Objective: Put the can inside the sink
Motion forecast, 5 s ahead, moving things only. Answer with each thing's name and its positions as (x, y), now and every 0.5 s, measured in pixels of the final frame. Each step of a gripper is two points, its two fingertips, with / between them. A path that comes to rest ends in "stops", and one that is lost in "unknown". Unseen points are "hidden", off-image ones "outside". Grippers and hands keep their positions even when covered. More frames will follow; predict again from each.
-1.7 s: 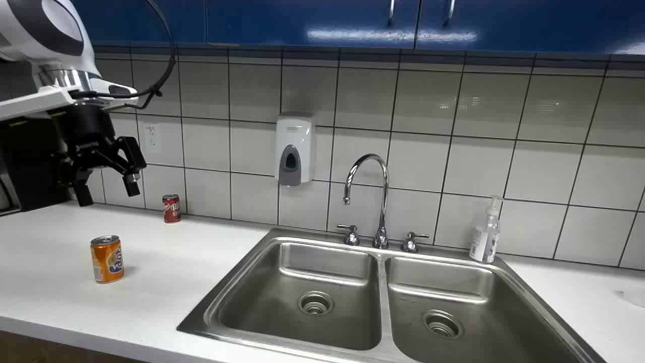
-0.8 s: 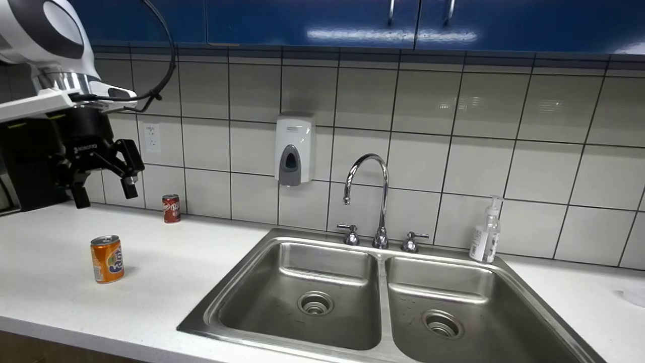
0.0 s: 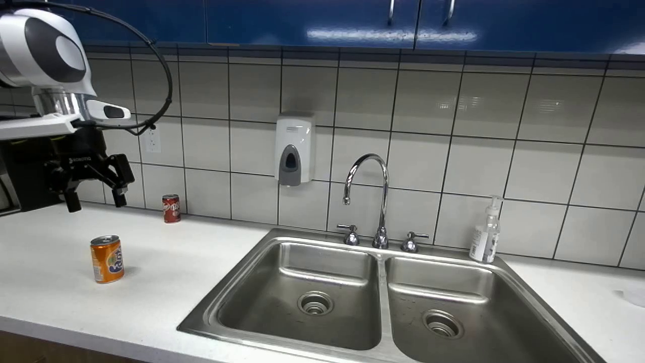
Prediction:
orange Fanta can: (108, 259) (108, 259) (108, 259) (108, 259) (108, 259) (107, 259) (105, 259) (102, 250) (107, 242) (124, 241) (164, 245)
gripper: (122, 206)/(78, 211) (99, 218)/(56, 221) (103, 234)/(64, 236) (116, 246)/(79, 246) (120, 254)/(85, 253) (120, 258)/(89, 258) (118, 260)/(95, 260) (114, 252)/(90, 252) (117, 239)/(93, 239) (136, 243)/(114, 242) (170, 248)/(149, 245)

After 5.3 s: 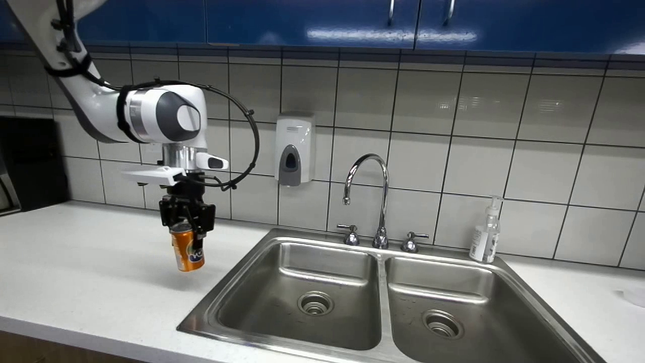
orange Fanta can: (187, 247) (234, 249) (267, 253) (278, 275) (278, 303) (280, 319) stops
gripper: (198, 249)/(178, 246) (245, 251)/(224, 247) (279, 257)/(257, 253) (289, 278)/(267, 274) (290, 307)/(268, 303) (291, 328)/(269, 324) (293, 325)/(271, 322) (298, 326)/(266, 322) (298, 325)/(266, 321) (304, 306)/(272, 303) (306, 282)/(274, 280)

